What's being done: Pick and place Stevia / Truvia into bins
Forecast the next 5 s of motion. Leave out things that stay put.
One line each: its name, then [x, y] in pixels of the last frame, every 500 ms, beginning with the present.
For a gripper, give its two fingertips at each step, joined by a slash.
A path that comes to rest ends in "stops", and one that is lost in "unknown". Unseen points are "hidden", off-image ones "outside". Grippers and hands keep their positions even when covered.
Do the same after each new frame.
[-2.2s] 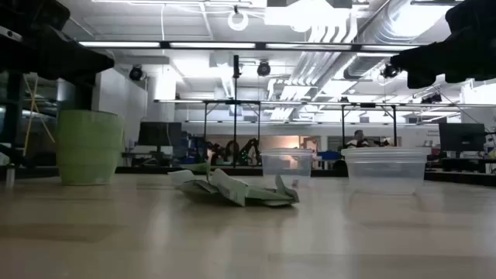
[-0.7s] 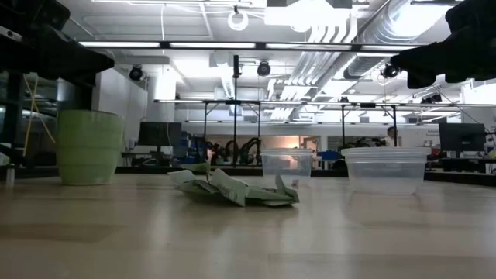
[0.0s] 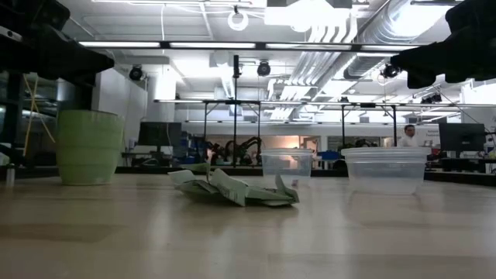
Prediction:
robot's right gripper: [400, 56]/[393, 60] [400, 56]/[393, 60] [400, 56]/[393, 60] [400, 57]/[393, 60] [400, 57]/[393, 60] [399, 51]/[392, 54] [401, 34]/[394, 41] [392, 15]/[384, 27] outside outside [287, 38]/[287, 64]

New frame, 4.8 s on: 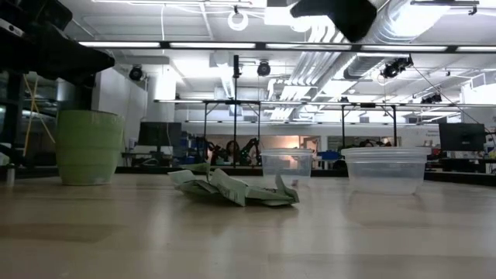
green sweetener packet: [274, 191] [274, 191] [274, 191] [274, 191] [275, 192] [276, 193] [260, 177] [277, 131] [345, 115] [374, 115] [384, 130]
green sweetener packet: [253, 193] [253, 193] [253, 193] [253, 193] [253, 193] [253, 193] [234, 191] [224, 191] stops
green sweetener packet: [263, 196] [263, 196] [263, 196] [263, 196] [264, 196] [265, 196] [235, 188] [218, 196] [219, 201] stops
green sweetener packet: [229, 191] [229, 191] [229, 191] [229, 191] [229, 191] [229, 191] [218, 191] [211, 191] stops
green sweetener packet: [228, 188] [228, 188] [228, 188] [228, 188] [228, 188] [228, 188] [195, 188] [170, 189] stops
green sweetener packet: [193, 179] [193, 179] [193, 179] [193, 179] [193, 179] [193, 179] [172, 179] [156, 178] stops
robot's right gripper: outside/[291, 11] [282, 107]/[284, 117] [260, 153]/[270, 161] [273, 171]/[283, 177] [271, 189]/[283, 189] [272, 187]/[279, 189] [261, 176]/[262, 176] [280, 123]/[280, 123] [349, 107]/[349, 107] [376, 103]/[376, 103] [374, 113]/[374, 113]

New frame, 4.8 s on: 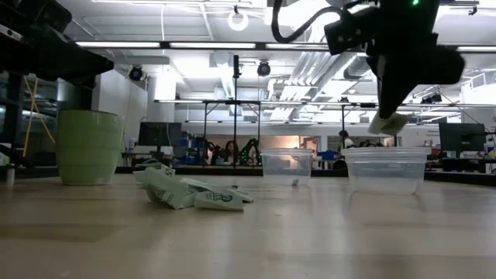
green sweetener packet: [387, 124] [380, 139] [381, 175] stops
green sweetener packet: [225, 192] [225, 192] [225, 192] [225, 192] [225, 192] [225, 192] [226, 193] [224, 191] [279, 151] [349, 102] [362, 136]
green sweetener packet: [219, 201] [219, 201] [219, 201] [219, 201] [219, 201] [219, 201] [226, 201] [234, 201] stops
robot's right gripper: [383, 113]/[383, 113] [378, 130]/[378, 130] [367, 130]/[368, 129] [255, 51]/[258, 67] [217, 139]/[219, 141] [216, 177]/[216, 169] [233, 195]/[231, 187] [232, 193]/[231, 190] [241, 119]/[241, 119] [359, 100]/[359, 100] [392, 116]/[391, 116]

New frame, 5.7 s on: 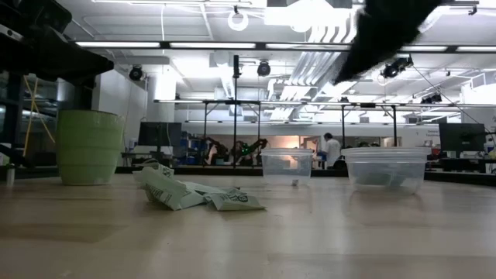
green sweetener packet: [236, 201] [236, 201] [236, 201] [240, 199] [246, 171] [317, 127] [375, 130] [385, 173] stops
robot's right gripper: [333, 82]/[335, 83] [246, 95]/[247, 101] [228, 195]/[227, 189] [238, 207]/[236, 201] [247, 195]/[246, 195] [324, 124]/[324, 124] [383, 128]/[382, 127] [370, 124]/[368, 121] [243, 59]/[245, 66] [218, 173]/[222, 171] [230, 197]/[232, 194]

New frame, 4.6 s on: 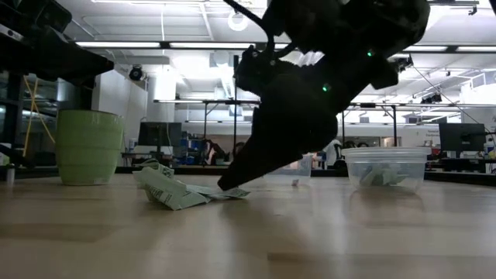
green sweetener packet: [217, 192] [217, 192] [218, 186] [219, 181] [287, 158] [356, 136] [380, 176] stops
robot's right gripper: [219, 184]/[224, 181] [230, 197]/[232, 193] [231, 196]/[231, 194] [232, 195]/[232, 195] [287, 122]/[287, 122] [378, 133]/[378, 133] [367, 131]/[368, 130] [300, 86]/[298, 90] [367, 61]/[364, 65] [384, 50]/[383, 51] [391, 70]/[390, 70]

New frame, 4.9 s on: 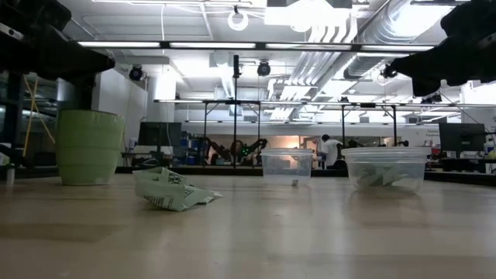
green sweetener packet: [172, 196] [172, 196] [172, 196] [172, 196] [172, 196] [172, 196] [172, 196] [179, 197] [186, 199] [192, 200] [194, 200]
green sweetener packet: [160, 181] [160, 181] [160, 181] [160, 181] [160, 181] [160, 181] [160, 181] [162, 181] [164, 182] [167, 183] [172, 186]
robot's left gripper: [113, 64]/[108, 61] [129, 49]/[118, 33] [183, 48]/[174, 35] [187, 100]/[181, 83] [162, 149]/[167, 133] [154, 175]/[163, 162] [156, 178]/[166, 166] [149, 189]/[157, 178] [150, 194]/[155, 185] [152, 186]/[152, 186] [206, 119]/[206, 119]
robot's right gripper: [393, 64]/[392, 65] [388, 76]/[388, 76] stops

